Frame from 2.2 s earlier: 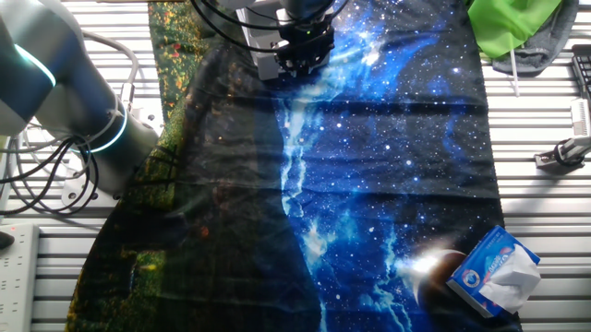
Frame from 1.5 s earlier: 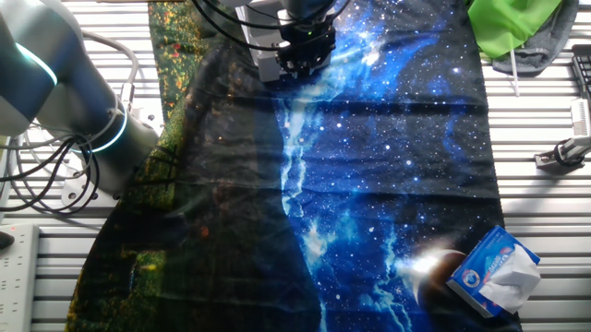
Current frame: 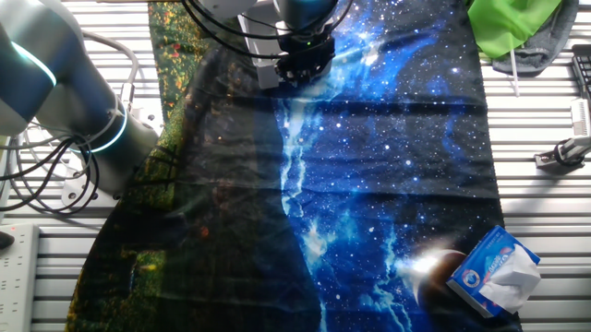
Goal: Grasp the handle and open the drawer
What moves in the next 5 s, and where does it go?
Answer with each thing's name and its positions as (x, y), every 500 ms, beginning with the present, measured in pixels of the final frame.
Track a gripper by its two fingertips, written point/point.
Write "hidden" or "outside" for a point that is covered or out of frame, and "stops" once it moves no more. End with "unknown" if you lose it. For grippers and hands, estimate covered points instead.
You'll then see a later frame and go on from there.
gripper: (297, 85)/(306, 82) (298, 87)/(307, 84) (299, 90)/(308, 87) (299, 92)/(308, 89) (299, 92)/(309, 89) (292, 94)/(315, 87) (293, 90)/(314, 84) (305, 82)/(309, 81) (318, 70)/(318, 70) (328, 48)/(328, 48) (324, 27)/(324, 27)

